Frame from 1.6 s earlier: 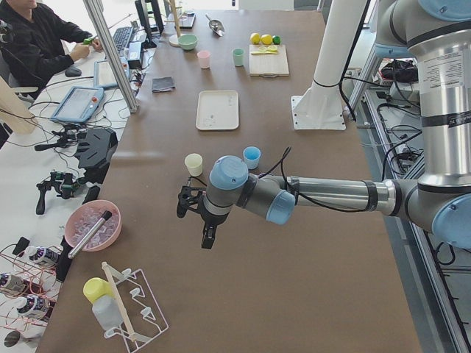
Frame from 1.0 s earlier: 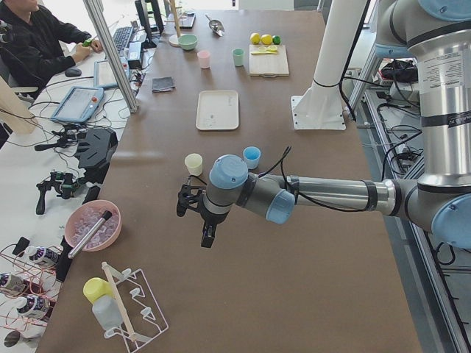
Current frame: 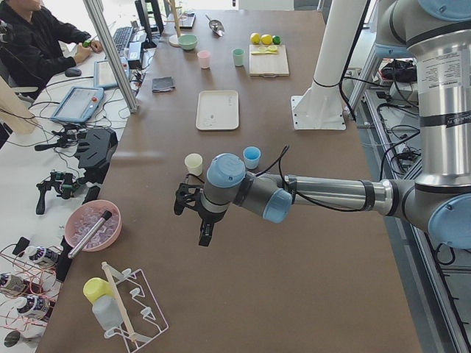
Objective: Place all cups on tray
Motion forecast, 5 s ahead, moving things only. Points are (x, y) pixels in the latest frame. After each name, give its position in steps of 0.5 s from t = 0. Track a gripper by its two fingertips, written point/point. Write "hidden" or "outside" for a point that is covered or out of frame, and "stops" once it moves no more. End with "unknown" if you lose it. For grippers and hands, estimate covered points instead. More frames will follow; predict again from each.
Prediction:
robot's left gripper: (202, 242)/(207, 217) (201, 241)/(206, 216) (201, 240)/(206, 215) (202, 235)/(207, 210) (200, 234)/(206, 208) (194, 231)/(200, 206) (213, 209)/(216, 187) (232, 187)/(233, 167) (238, 178)/(238, 158) stops
robot's right gripper: (234, 9)/(234, 4) (234, 9)/(234, 4) (234, 9)/(234, 4) (232, 8)/(232, 3) (229, 8)/(229, 3) (231, 9)/(230, 4) (230, 10)/(229, 5) (227, 21)/(228, 17) (228, 37)/(230, 32) (233, 49)/(234, 43) (236, 54)/(236, 48)

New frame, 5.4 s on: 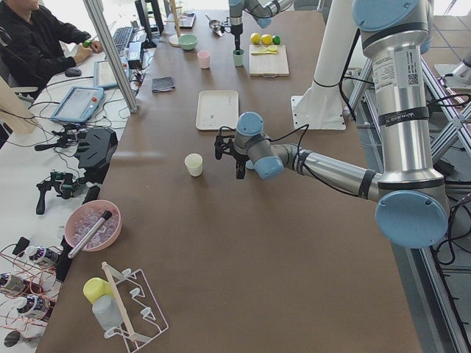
green cup: (238, 57) (237, 56) (235, 55) (228, 56) (227, 62) (225, 67) (223, 71) (224, 77) (226, 85) (227, 91) (226, 92)
blue cup: (252, 157) (252, 157) (252, 157) (252, 157) (252, 157) (252, 157) (252, 157) (251, 153) (249, 147) (246, 142) (242, 131)
robot's left gripper: (238, 176)/(239, 157) (238, 176)/(238, 156) (237, 175)/(238, 155) (240, 169)/(241, 150) (245, 164)/(246, 147) (248, 167)/(249, 151) (251, 168)/(252, 154) (251, 163)/(252, 160) (249, 153)/(249, 152) (245, 148)/(246, 148) (243, 141)/(243, 140)
robot's right gripper: (238, 57)/(238, 51) (238, 56)/(238, 56) (235, 54)/(235, 54) (229, 55)/(229, 55) (228, 63)/(228, 62) (227, 68)/(227, 68) (224, 71)/(225, 71) (224, 76)/(224, 76) (228, 84)/(228, 83) (228, 89)/(228, 89) (225, 89)/(226, 87)

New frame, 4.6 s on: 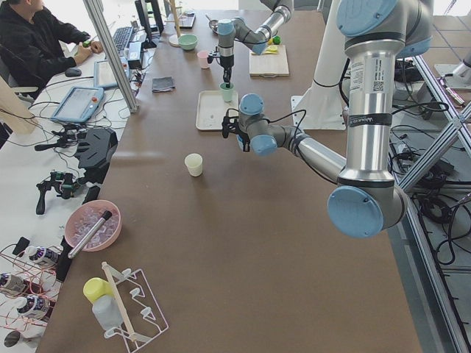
blue cup: (245, 140) (241, 128) (237, 115) (234, 106) (232, 107) (230, 109) (228, 110) (228, 110) stops
robot's left gripper: (245, 147)/(245, 146) (241, 136)/(241, 135) (239, 117)/(239, 116) (234, 112)/(234, 112) (229, 115)/(229, 114) (228, 115)/(228, 115) (228, 116)/(228, 116) (228, 116)/(228, 116) (226, 118)/(226, 117) (226, 121)/(226, 110) (224, 118)/(224, 104)
robot's right gripper: (227, 90)/(227, 90) (224, 85)/(225, 83) (215, 69)/(219, 64) (206, 55)/(209, 49) (205, 42)/(207, 36) (204, 45)/(205, 38) (203, 51)/(205, 44) (203, 52)/(204, 45) (203, 53)/(204, 45) (205, 56)/(206, 49) (207, 58)/(207, 55)

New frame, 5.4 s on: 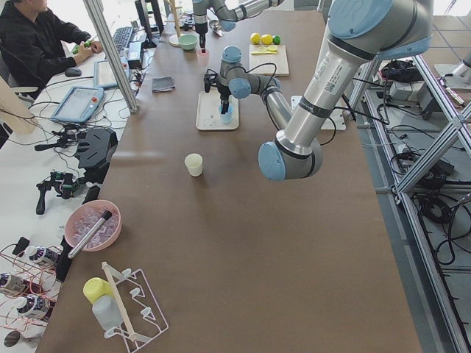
pink cup: (203, 57) (201, 60) (199, 62) (198, 65) (200, 73) (203, 80) (206, 86) (209, 91) (210, 93) (210, 93) hidden
pale yellow cup: (194, 165) (194, 165) (194, 165) (194, 165) (194, 165) (194, 164) (194, 162) (194, 160) (193, 151) (193, 137) (202, 120)
robot's left gripper: (222, 114)/(222, 100) (214, 120)/(215, 106) (190, 138)/(196, 124) (181, 165)/(189, 150) (182, 175)/(189, 160) (187, 176)/(193, 163) (191, 175)/(195, 166) (192, 168)/(192, 167) (191, 158)/(191, 158) (191, 144)/(191, 144) (203, 124)/(203, 123)
robot's right gripper: (204, 55)/(204, 55) (200, 49)/(200, 49) (199, 56)/(199, 56) (200, 66)/(200, 66) (203, 74)/(203, 73) (206, 79)/(206, 79) (208, 83)/(208, 83) (211, 88)/(211, 88) (211, 90)/(211, 90) (205, 87)/(208, 82) (201, 72)/(205, 66)

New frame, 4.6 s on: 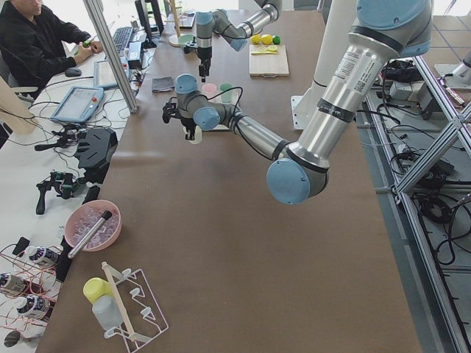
pale yellow cup: (194, 133) (204, 116) (208, 114) stops
robot's left gripper: (193, 139)/(193, 139) (205, 120)/(205, 119) (208, 116)/(208, 116) (209, 118)/(209, 116) (199, 119)/(201, 106) (181, 146)/(188, 131) (178, 185)/(185, 167) (183, 225)/(192, 203) (202, 242)/(210, 217) (201, 242)/(209, 217) (200, 245)/(207, 220)
robot's right gripper: (203, 84)/(207, 78) (201, 69)/(205, 62) (205, 60)/(207, 53) (207, 56)/(209, 49) (213, 49)/(214, 42) (224, 33)/(225, 26) (234, 18)/(233, 12) (237, 15)/(237, 9) stops

